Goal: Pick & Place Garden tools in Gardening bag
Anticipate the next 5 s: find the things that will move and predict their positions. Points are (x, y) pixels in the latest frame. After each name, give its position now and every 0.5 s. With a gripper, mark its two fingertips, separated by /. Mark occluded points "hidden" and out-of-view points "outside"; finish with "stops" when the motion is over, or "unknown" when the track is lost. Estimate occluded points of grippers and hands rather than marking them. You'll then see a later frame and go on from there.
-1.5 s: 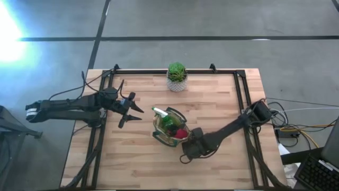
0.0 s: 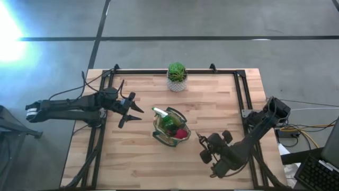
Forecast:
small garden hand tool: (200, 137) (198, 136) (196, 135) (195, 134) (196, 132) (197, 131) (199, 135) (195, 135) (191, 133) (186, 131) (185, 131)
robot's right gripper: (206, 140)/(206, 140) (203, 139)/(204, 139) (200, 136)/(200, 136) (197, 130)/(197, 130) (193, 131)/(194, 131) (195, 127)/(195, 127) (199, 130)/(199, 129) (193, 135)/(193, 135) (188, 131)/(188, 130) (186, 126)/(186, 126) (184, 127)/(185, 127)

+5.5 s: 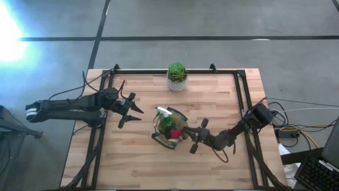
robot's right gripper: (184, 129)/(184, 128) (185, 129)/(185, 129) (185, 130)/(185, 130) (184, 131)/(185, 129) (186, 132)/(187, 130) (187, 135)/(189, 131) (196, 138)/(197, 134) (206, 137)/(206, 136) (209, 124)/(209, 124) (216, 119)/(216, 119) (219, 105)/(219, 105)

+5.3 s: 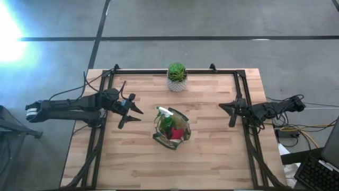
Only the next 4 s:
robot's left gripper: (144, 114)/(141, 120) (140, 116)/(138, 122) (136, 112)/(135, 118) (135, 113)/(135, 120) (135, 119)/(133, 126) stops

